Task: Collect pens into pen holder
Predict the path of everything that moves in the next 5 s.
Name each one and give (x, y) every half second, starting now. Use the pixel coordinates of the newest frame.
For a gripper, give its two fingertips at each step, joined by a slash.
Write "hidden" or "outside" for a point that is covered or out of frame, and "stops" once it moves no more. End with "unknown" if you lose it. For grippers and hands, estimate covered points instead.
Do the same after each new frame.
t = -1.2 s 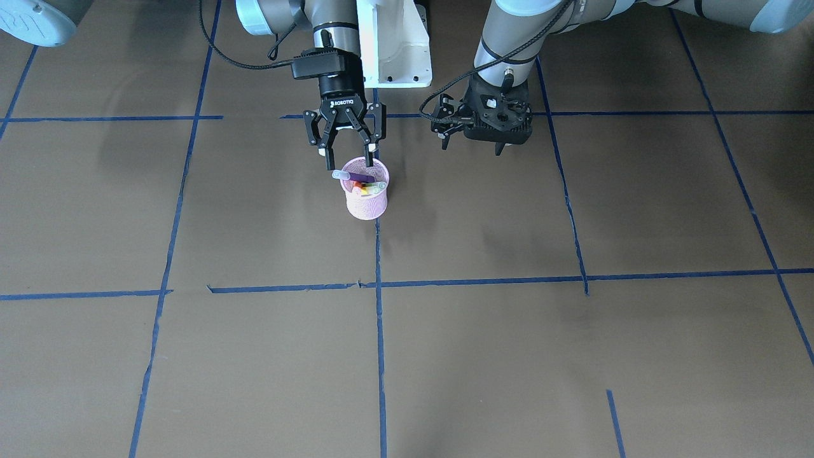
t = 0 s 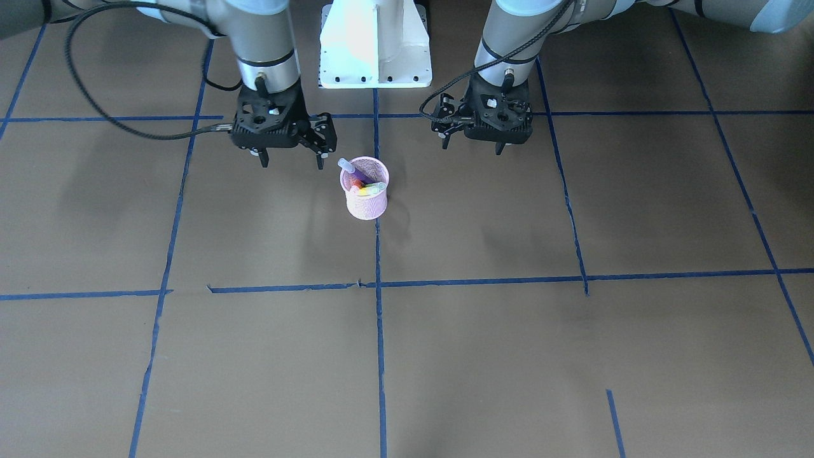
robot's left gripper: (494, 154)/(446, 149) (541, 170)/(492, 162) (660, 186)/(607, 173) (783, 175)/(726, 163) outside outside outside outside outside outside outside
robot's right gripper: (319, 166)/(268, 165) (249, 169)/(191, 174) (116, 179)/(51, 193) outside outside outside outside outside stops

